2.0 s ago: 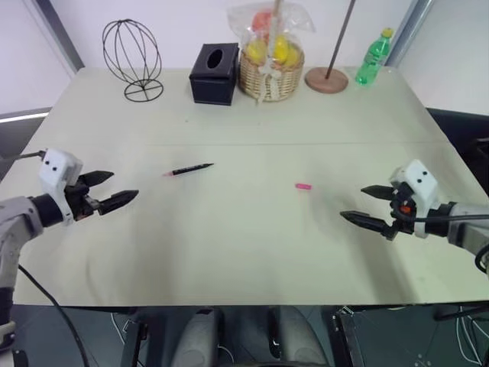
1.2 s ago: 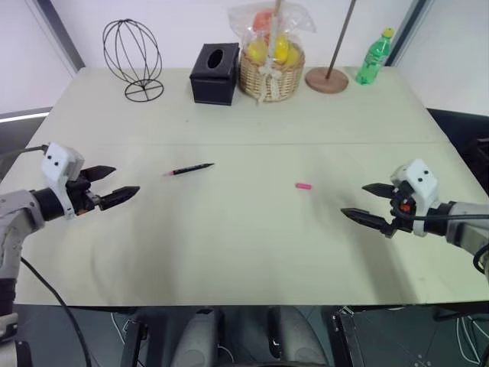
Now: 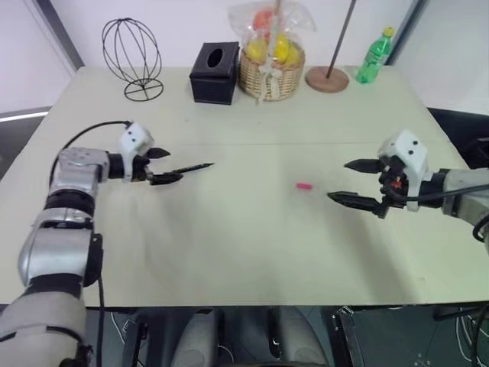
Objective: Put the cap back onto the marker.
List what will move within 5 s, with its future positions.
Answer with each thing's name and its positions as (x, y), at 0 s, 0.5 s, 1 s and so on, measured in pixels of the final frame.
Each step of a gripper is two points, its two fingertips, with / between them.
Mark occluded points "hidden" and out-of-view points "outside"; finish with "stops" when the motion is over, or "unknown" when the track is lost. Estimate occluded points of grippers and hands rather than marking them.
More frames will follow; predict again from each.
black marker with pink end: (189, 169) (191, 169) (193, 168) (194, 169) (195, 170) (193, 173) (196, 184) (196, 189) stops
left gripper: (170, 154)/(183, 176) (182, 163)/(196, 183) (194, 161)/(208, 180) (201, 161)/(213, 180) (203, 165)/(210, 175) (204, 169)/(206, 172) (208, 149)/(209, 155) (186, 139)/(187, 161) (196, 170)/(199, 195) (202, 174)/(209, 199) (204, 178)/(209, 199)
right gripper: (344, 165)/(327, 194) (346, 166)/(327, 196) (351, 171)/(332, 201) (354, 178)/(334, 208) (352, 178)/(332, 210) (349, 180)/(329, 211) (351, 165)/(330, 192) (339, 163)/(319, 187) (338, 164)/(319, 190) (339, 160)/(320, 187) (338, 160)/(319, 187)

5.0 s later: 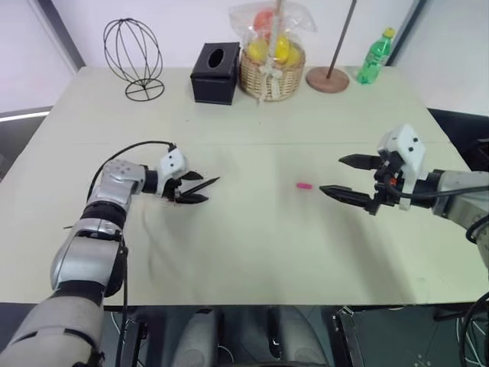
black marker with pink end: (196, 189) (200, 190) (199, 153) (194, 144) (184, 151) (180, 154) (185, 154) (186, 153) (185, 158) stops
pink marker cap: (303, 185) (303, 185) (303, 185) (303, 185) (303, 185) (303, 185) (294, 182) (292, 180) (286, 178) stops
left gripper: (204, 178)/(209, 199) (208, 186)/(209, 190) (207, 151)/(208, 155) (207, 144)/(206, 149) (196, 150)/(196, 156) (193, 152)/(193, 158) (199, 152)/(198, 158) (200, 152)/(199, 158) (199, 157)/(198, 163) stops
right gripper: (338, 160)/(319, 187) (339, 160)/(319, 188) (354, 158)/(333, 183) (323, 173)/(309, 199) (306, 170)/(294, 193) (308, 174)/(299, 198) (309, 185)/(309, 187) (310, 174)/(304, 192) (296, 171)/(289, 192) (287, 170)/(278, 189) (283, 178)/(282, 183)

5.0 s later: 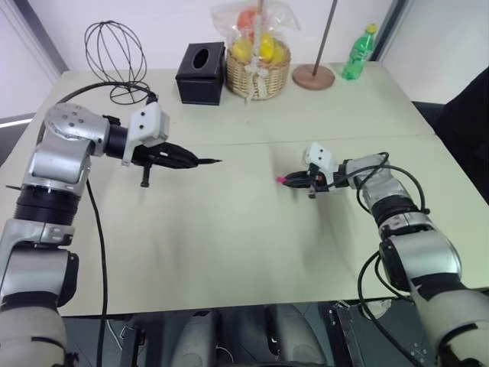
black marker with pink end: (185, 161) (182, 156) (212, 151) (227, 148) (234, 151) (233, 151) (234, 151) (232, 152) (227, 153) (226, 154) (230, 155)
pink marker cap: (284, 180) (301, 164) (294, 151) (283, 158) (276, 151) (274, 153) (270, 155) (264, 154) (257, 154) stops
left gripper: (199, 159)/(198, 165) (195, 154)/(194, 160) (224, 150)/(223, 155) (238, 148)/(237, 154) (244, 150)/(243, 155) (244, 150)/(242, 155) (245, 150)/(243, 156) (245, 151)/(243, 156) (239, 152)/(238, 157) stops
right gripper: (283, 178)/(282, 183) (301, 161)/(299, 167) (296, 147)/(294, 154) (284, 154)/(283, 161) (277, 148)/(275, 156) (275, 149)/(274, 157) (271, 151)/(269, 159) (266, 151)/(264, 158) (258, 151)/(257, 158) (258, 153)/(255, 160) (277, 162)/(278, 190)

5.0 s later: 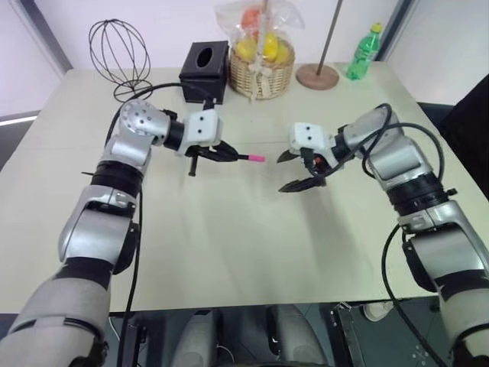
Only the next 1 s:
black marker with pink end: (230, 155) (179, 143) (146, 165)
pink marker cap: (257, 158) (199, 129) (160, 146)
left gripper: (238, 154)/(238, 160) (184, 138)/(186, 142) (149, 158)/(154, 162)
right gripper: (277, 162)/(278, 190) (326, 124)/(307, 150) (339, 126)/(314, 144)

